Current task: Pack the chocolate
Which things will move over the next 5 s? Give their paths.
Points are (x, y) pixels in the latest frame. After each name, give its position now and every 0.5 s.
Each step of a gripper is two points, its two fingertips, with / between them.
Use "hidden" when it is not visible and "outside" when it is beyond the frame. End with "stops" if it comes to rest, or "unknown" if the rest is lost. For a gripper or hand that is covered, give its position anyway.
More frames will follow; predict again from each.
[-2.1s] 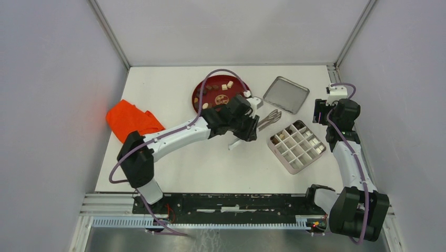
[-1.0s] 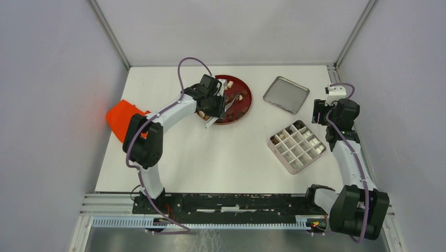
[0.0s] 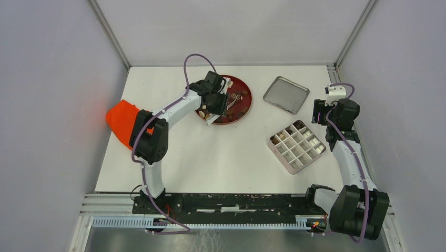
metal tongs with white handle: (224, 109) (225, 108) (226, 107) (227, 107) (228, 110) (230, 115) (235, 124) (256, 151) (259, 156) stops
round white chocolate: (239, 97) (239, 97) (239, 97) (239, 97) (240, 98) (246, 103) (256, 112) (282, 141) (282, 147) stops
robot's left gripper: (220, 115)/(226, 116) (221, 113)/(227, 114) (222, 113)/(228, 114) (223, 114)/(229, 116) (224, 115)/(229, 116) (220, 113)/(226, 115) (233, 131)/(238, 134) (250, 156)/(255, 161) (253, 159)/(258, 164) stops

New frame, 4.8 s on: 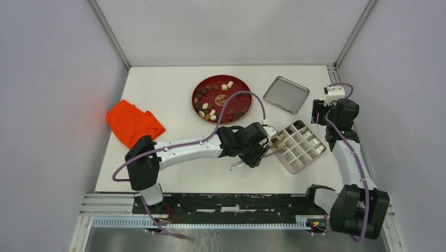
metal tongs with white handle: (259, 156) (259, 156) (250, 142) (227, 124) (216, 117) (217, 116) (216, 117) (215, 117) (215, 115) (227, 120) (252, 142)
brown chocolate: (231, 111) (231, 111) hidden (231, 111) (231, 111) (231, 111) (230, 111) (228, 110) (227, 105) (246, 105) (275, 130)
robot's left gripper: (253, 160)/(258, 164) (253, 159)/(258, 164) (251, 151)/(256, 155) (215, 123)/(220, 125) (212, 124)/(218, 127) (213, 123)/(219, 125) (212, 124)/(218, 127) (211, 123)/(217, 126) (211, 121)/(216, 123) (225, 126)/(229, 128) (252, 150)/(256, 153)

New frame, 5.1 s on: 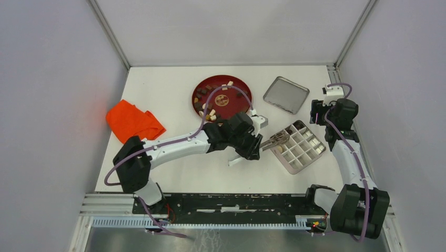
metal tongs with white handle: (259, 148) (265, 150) (266, 150) (267, 150) (268, 150) (268, 150) (261, 141) (254, 129) (222, 112) (221, 108) (221, 105)
brown chocolate: (283, 137) (286, 139) (286, 140) (287, 141) (288, 141) (288, 144) stops
robot's left gripper: (254, 154)/(259, 157) (263, 155)/(267, 158) (263, 155)/(267, 159) (263, 155)/(267, 158) (264, 154)/(268, 158) (264, 154)/(269, 158) (264, 154)/(269, 158) (258, 144)/(263, 147) (215, 118)/(220, 119) (215, 115)/(220, 116) (217, 109)/(222, 111)

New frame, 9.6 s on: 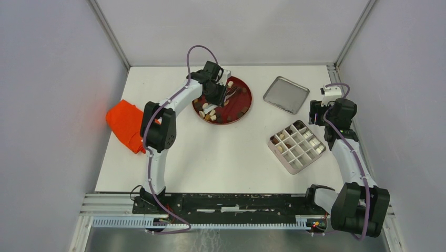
metal tongs with white handle: (222, 100) (223, 99) (224, 97) (225, 97) (225, 96) (225, 98) (221, 98) (220, 102) (220, 107) (220, 109) (221, 112)
robot's left gripper: (219, 106)/(223, 107) (220, 104)/(225, 106) (221, 102)/(225, 104) (221, 102)/(226, 104) (222, 100)/(227, 102) (222, 103)/(226, 104) (218, 104)/(223, 105) (216, 109)/(221, 111) (217, 114)/(222, 116) (217, 116)/(222, 118) (218, 119)/(223, 121)
robot's right gripper: (310, 113)/(325, 111) (310, 113)/(325, 111) (310, 113)/(325, 111) (310, 113)/(324, 112) (310, 113)/(324, 112) (310, 113)/(324, 112) (310, 113)/(324, 112) (308, 115)/(322, 112) (307, 117)/(312, 113) (303, 126)/(307, 122) (306, 127)/(310, 124)

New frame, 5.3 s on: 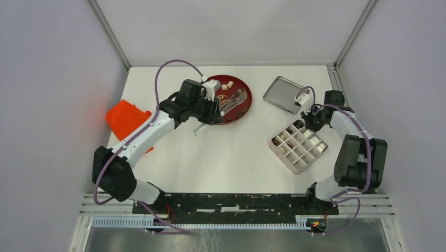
metal tongs with white handle: (221, 112) (222, 113) (224, 114) (233, 122) (247, 133) (257, 142) stops
square tin with compartments: (298, 147) (300, 148) (301, 145) (295, 137) (288, 141) (282, 147) stops
round white chocolate: (282, 150) (285, 154) (286, 153) (279, 146) (270, 147) (263, 150) stops
brown chocolate: (289, 147) (292, 150) (293, 148) (286, 141) (278, 142) (272, 146) stops
robot's left gripper: (218, 119)/(223, 121) (219, 121)/(223, 122) (220, 121)/(225, 123) (228, 128)/(232, 130) (249, 140)/(253, 143) (252, 147)/(256, 151) stops
robot's right gripper: (307, 126)/(307, 126) (306, 130)/(307, 127) (306, 123)/(306, 123) (301, 110)/(301, 110) (292, 122)/(292, 122) (286, 129)/(290, 126) (290, 126)/(298, 121) stops

